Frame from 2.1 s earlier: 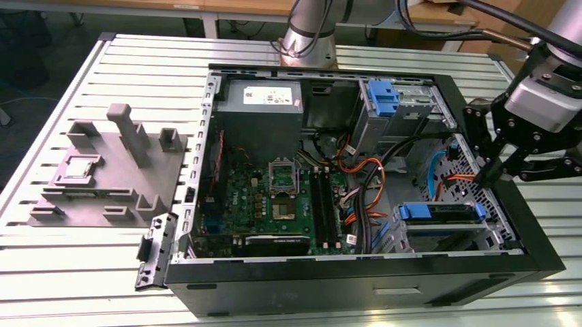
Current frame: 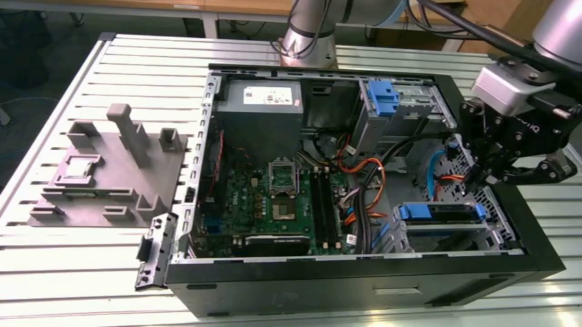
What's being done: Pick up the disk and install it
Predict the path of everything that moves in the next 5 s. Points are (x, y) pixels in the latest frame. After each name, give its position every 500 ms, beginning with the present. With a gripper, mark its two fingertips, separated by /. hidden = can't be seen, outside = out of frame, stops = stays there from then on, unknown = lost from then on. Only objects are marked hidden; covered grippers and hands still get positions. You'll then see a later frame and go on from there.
gripper: (474, 182)/(478, 187) (468, 183)/(472, 187) (466, 184)/(470, 188) (465, 185)/(468, 189) (464, 185)/(467, 189) (464, 186)/(467, 190) (466, 190)/(469, 195) stops

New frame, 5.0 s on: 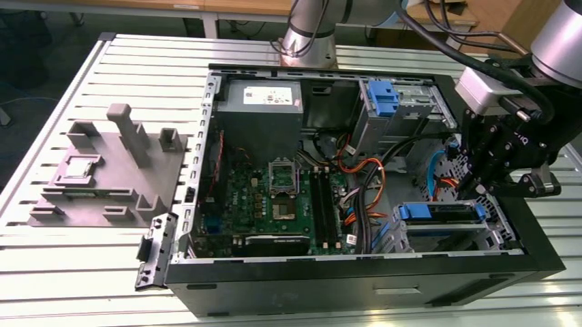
gripper: (466, 191)/(469, 196) (466, 191)/(469, 196) (465, 193)/(468, 198) (464, 195)/(467, 200) (463, 197)/(465, 202) (462, 198)/(464, 203) (460, 199)/(462, 204) (460, 200)/(462, 205) stops

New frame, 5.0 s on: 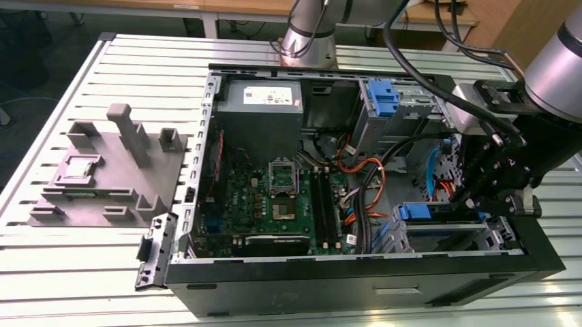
gripper: (459, 203)/(461, 208) (459, 203)/(461, 209) (459, 199)/(463, 209) (463, 198)/(466, 204) (465, 200)/(465, 200) (465, 200)/(465, 200) (465, 200)/(465, 200) (465, 200)/(465, 200) (456, 200)/(456, 200) (456, 199)/(456, 199) (463, 191)/(463, 191)

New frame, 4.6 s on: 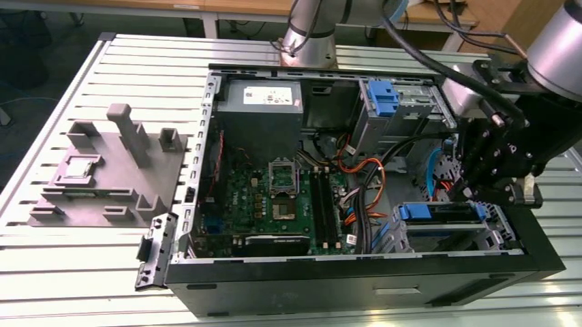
gripper: (457, 198)/(457, 198) (465, 189)/(465, 190) (471, 181)/(471, 181) (468, 171)/(468, 171) (463, 158)/(463, 158) (457, 149)/(457, 149) (451, 142)/(451, 142) (448, 139)/(448, 139) (446, 139)/(448, 142) (444, 139)/(448, 147) (443, 144)/(447, 152)

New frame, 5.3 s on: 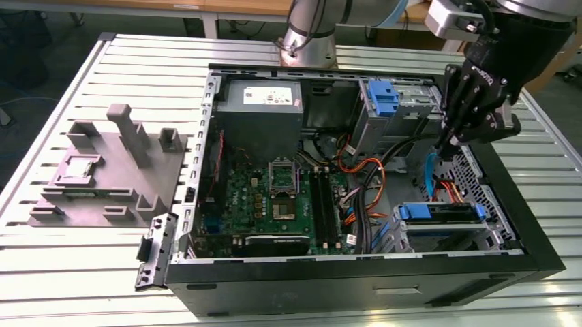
gripper: (442, 147)/(446, 154) (444, 154)/(445, 157) (445, 158)/(448, 164) (447, 164)/(451, 170) (449, 170)/(452, 174) (449, 173)/(451, 176) (449, 175)/(452, 178) (450, 180)/(452, 183) (447, 178)/(448, 182) (448, 182)/(450, 186) (447, 184)/(449, 187)

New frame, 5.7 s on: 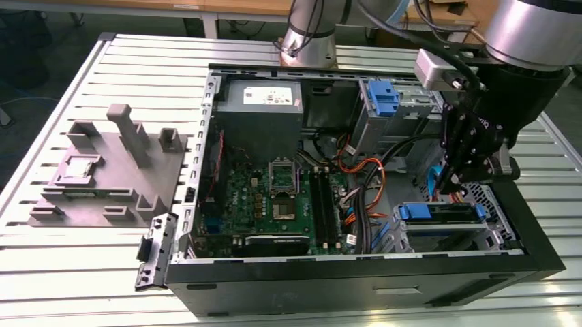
gripper: (447, 186)/(449, 189) (446, 187)/(448, 191) (448, 192)/(449, 196) (450, 197)/(452, 201) (450, 197)/(452, 201) (450, 199)/(452, 203) (450, 200)/(451, 204) stops

